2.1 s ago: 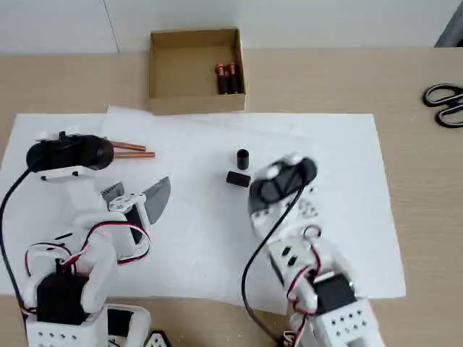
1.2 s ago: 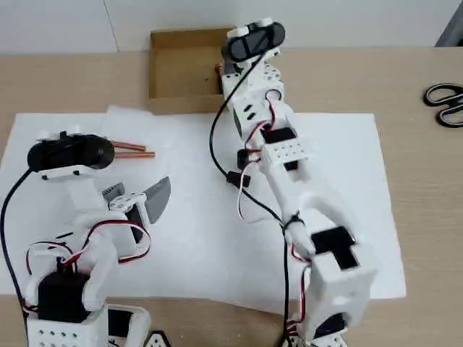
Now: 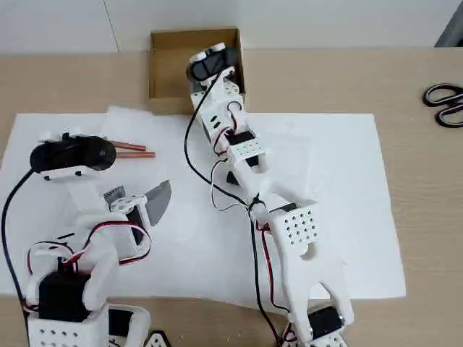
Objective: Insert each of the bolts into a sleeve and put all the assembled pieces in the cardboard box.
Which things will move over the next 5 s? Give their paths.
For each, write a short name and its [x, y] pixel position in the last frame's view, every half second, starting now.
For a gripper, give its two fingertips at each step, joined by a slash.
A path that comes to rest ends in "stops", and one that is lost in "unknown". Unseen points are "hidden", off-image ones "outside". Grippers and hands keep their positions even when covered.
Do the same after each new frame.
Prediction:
copper bolt with black sleeve fitted: hidden [198, 82] [195, 82] [205, 82] [212, 82] stops
left gripper: [122, 186]/[169, 180] [122, 186]/[169, 180] [122, 186]/[169, 180] [72, 179]/[121, 168] [56, 208]/[106, 193] stops
right gripper: [191, 78]/[203, 74] [203, 72]/[224, 65] [221, 33]/[241, 27] [265, 70]/[289, 67] [269, 120]/[292, 118] [279, 150]/[302, 148] [262, 160]/[285, 156] [246, 170]/[268, 163] [229, 181]/[252, 171] [232, 181]/[249, 174] [240, 179]/[255, 173]

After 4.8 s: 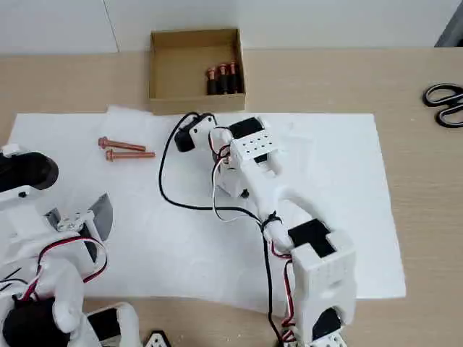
left gripper: [56, 208]/[106, 193] [56, 208]/[106, 193] [56, 208]/[106, 193] [56, 208]/[106, 193] [56, 204]/[106, 190] [57, 198]/[106, 185] [79, 162]/[114, 153] [94, 152]/[130, 140] [112, 159]/[141, 138] [124, 164]/[146, 139] [125, 161]/[142, 144]
right gripper: [233, 183]/[247, 176] [250, 174]/[265, 169] [258, 179]/[273, 175] [265, 184]/[280, 180] stops

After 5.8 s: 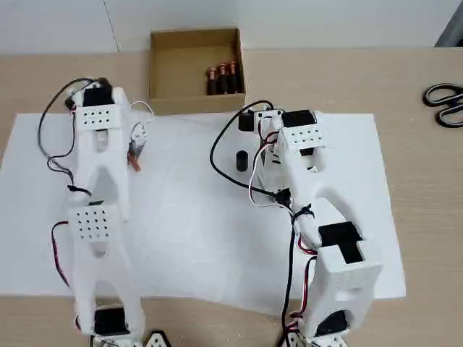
copper bolt: [127, 151] [141, 156] [146, 179] [146, 189] [148, 196] [148, 200] [150, 197] [154, 193] [152, 183] [141, 159] [116, 145]
copper bolt: [125, 155] [134, 158] [140, 176] [142, 181] [142, 181] [142, 181] [142, 181] hidden hidden [142, 181] [142, 181]
left gripper: [127, 157]/[135, 153] [134, 159]/[143, 161] [137, 181]/[145, 185] [137, 190]/[147, 197] [136, 190]/[151, 201] [135, 186]/[154, 198] [138, 185]/[158, 196] [147, 192]/[161, 200] [149, 183]/[158, 188] [139, 157]/[148, 160] [107, 135]/[123, 137]
right gripper: [264, 181]/[280, 179] [264, 181]/[280, 179] [264, 181]/[280, 179] [264, 181]/[280, 179] [264, 181]/[280, 179] [264, 181]/[280, 179] [264, 181]/[280, 179] [264, 181]/[280, 179] [264, 180]/[280, 177] [265, 176]/[281, 173] [276, 153]/[292, 149]

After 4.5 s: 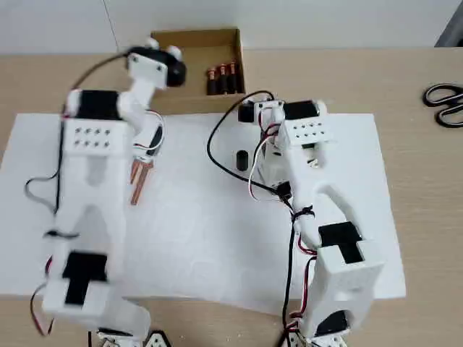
black sleeve: hidden hidden hidden [254, 184] [242, 199] [231, 205] stops
copper bolt: [141, 159] [116, 145] [123, 144] [130, 143] [164, 139] [208, 156] [217, 163] [217, 168] [218, 172] [214, 172] [208, 171]
left gripper: [139, 157]/[148, 160] [107, 135]/[123, 137] [114, 136]/[131, 135] [121, 137]/[140, 132] [156, 131]/[173, 126] [202, 149]/[218, 147] [211, 155]/[227, 153] [211, 160]/[228, 160] [212, 163]/[229, 163] [207, 162]/[225, 161] [201, 160]/[219, 159]
right gripper: [265, 176]/[281, 173] [276, 153]/[292, 149] [263, 172]/[278, 166] [249, 191]/[263, 182] [230, 200]/[248, 191] [220, 209]/[238, 197] stops

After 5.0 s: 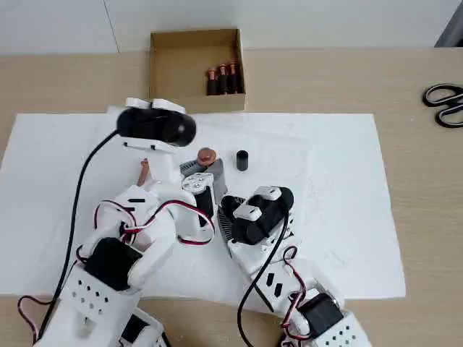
black sleeve: [231, 205] [231, 205] [231, 205] [230, 206] [229, 206] hidden hidden hidden hidden [246, 182] [248, 157]
copper bolt: [208, 171] [212, 176] [216, 180] [215, 185] [213, 188] [219, 193] [218, 197] [220, 203] [234, 202] [246, 178] [248, 153]
left gripper: [201, 160]/[219, 159] [205, 165]/[222, 164] [208, 169]/[226, 169] [208, 175]/[226, 175] [205, 177]/[224, 177] [213, 184]/[231, 186] [211, 188]/[229, 190] [207, 193]/[231, 197] [173, 194]/[212, 196] [106, 194]/[148, 186] [81, 201]/[121, 191]
right gripper: [219, 208]/[238, 197] [220, 209]/[238, 197] [220, 209]/[238, 197] [220, 209]/[237, 197] [218, 209]/[234, 196] [220, 210]/[236, 197] [218, 210]/[234, 198] [217, 209]/[232, 196] [224, 201]/[241, 190] [234, 178]/[253, 169] [227, 136]/[245, 128]

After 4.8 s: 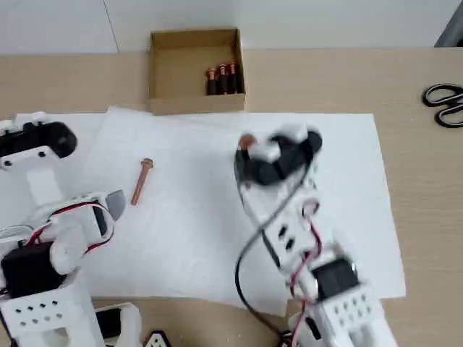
black sleeve: [248, 157] hidden hidden hidden hidden hidden [179, 95] stops
copper bolt: [248, 153] hidden hidden hidden hidden hidden [171, 90] stops
right gripper: [236, 155]/[255, 147] [213, 107]/[229, 100] [191, 58]/[203, 53] [191, 67]/[203, 62] [190, 76]/[203, 71] [211, 65]/[227, 60] [238, 72]/[259, 67] [254, 108]/[276, 105] [239, 135]/[264, 130] [233, 147]/[258, 141] [233, 153]/[257, 148]

